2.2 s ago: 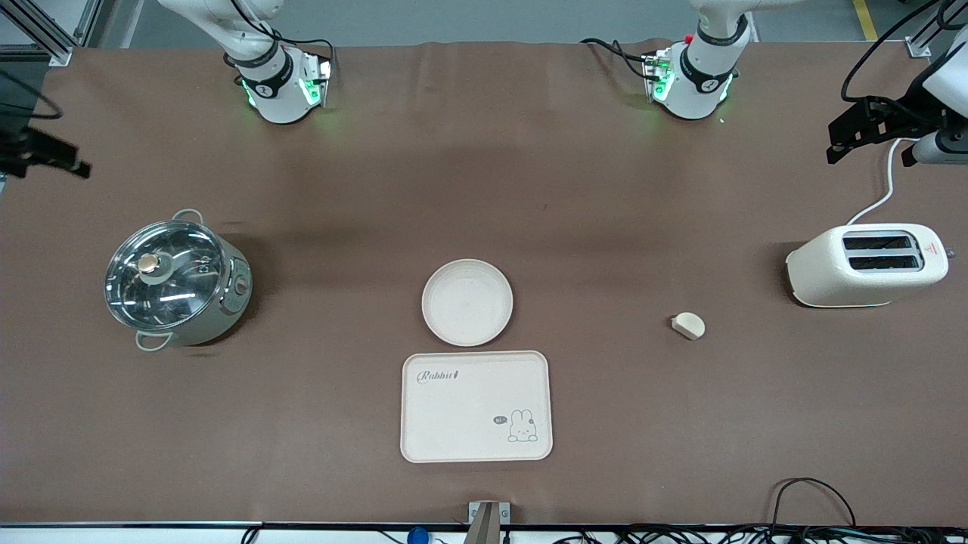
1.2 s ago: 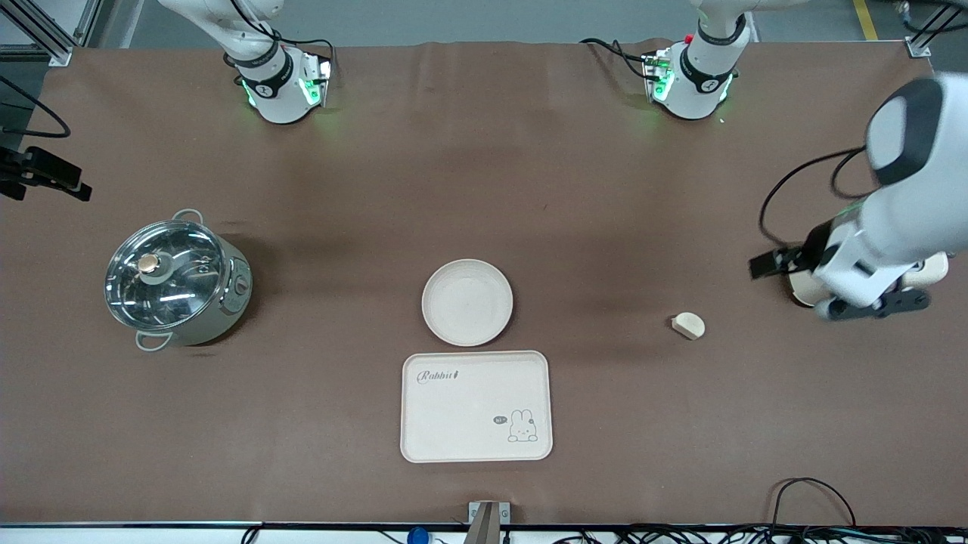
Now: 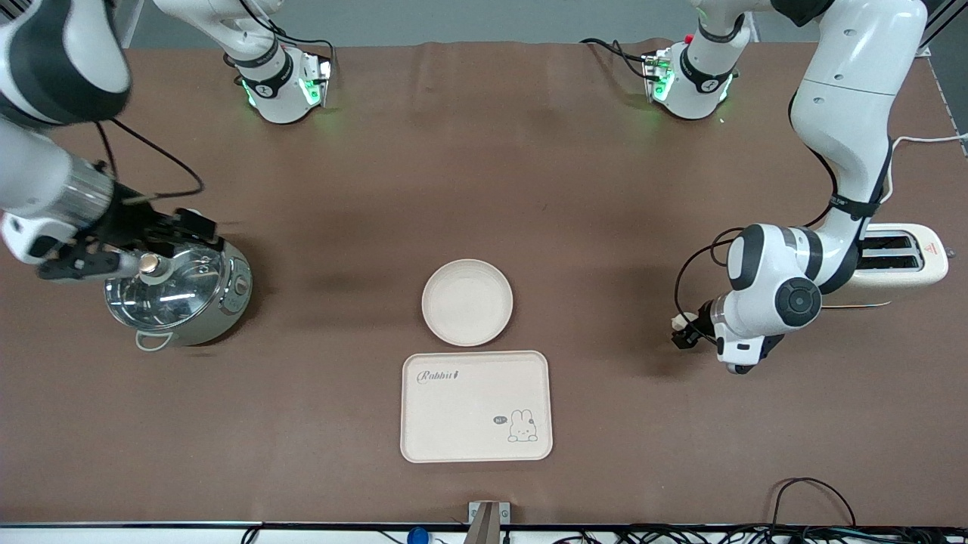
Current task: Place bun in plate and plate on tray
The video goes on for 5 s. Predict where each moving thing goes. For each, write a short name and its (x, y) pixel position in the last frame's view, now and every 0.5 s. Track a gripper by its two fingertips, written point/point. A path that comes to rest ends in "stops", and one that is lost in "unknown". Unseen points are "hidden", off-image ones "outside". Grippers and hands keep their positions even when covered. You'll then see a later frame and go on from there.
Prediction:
small white bun: (688, 325) (657, 319) (590, 313) (526, 298) hidden hidden (466, 296) (468, 312) (470, 328) (476, 340) (479, 378)
round cream plate: (467, 302) (467, 302) (467, 302) (467, 302) (467, 302) (467, 302) (467, 303) (466, 306) (465, 309) (471, 318) (476, 355)
robot's left gripper: (676, 336)/(700, 314) (682, 330)/(689, 323) (590, 321)/(596, 313) (491, 309)/(498, 298) (457, 299)/(472, 280) (465, 322)/(487, 291) (584, 336)/(617, 302) (735, 276)/(786, 253) (826, 210)/(891, 202) (823, 172)/(888, 164) (823, 174)/(887, 167)
robot's right gripper: (176, 253)/(222, 247) (282, 280)/(326, 281) (350, 276)/(387, 279) (387, 280)/(421, 285) (398, 287)/(432, 290) (414, 297)/(438, 299) (420, 304)/(429, 305) (417, 309)/(419, 309) (419, 311)/(420, 311) (425, 316)/(427, 316) (431, 357)/(432, 357)

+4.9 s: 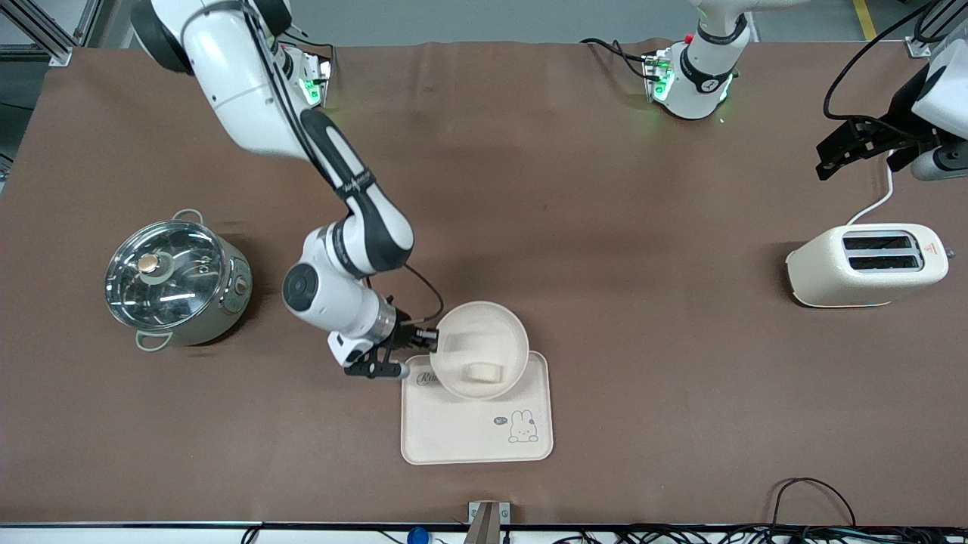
small white bun: (482, 372) (464, 410) (468, 418) (470, 423) (463, 429) stops
round cream plate: (479, 349) (461, 387) (465, 395) (466, 400) (462, 407) stops
robot's right gripper: (432, 348)/(434, 348) (414, 386)/(415, 386) (421, 390)/(422, 390) (421, 396)/(422, 396) (417, 401)/(418, 401) (416, 402)/(433, 405) (404, 404)/(431, 406) (346, 390)/(386, 396) (203, 324)/(252, 327) (73, 209)/(141, 214) (27, 191)/(95, 192)

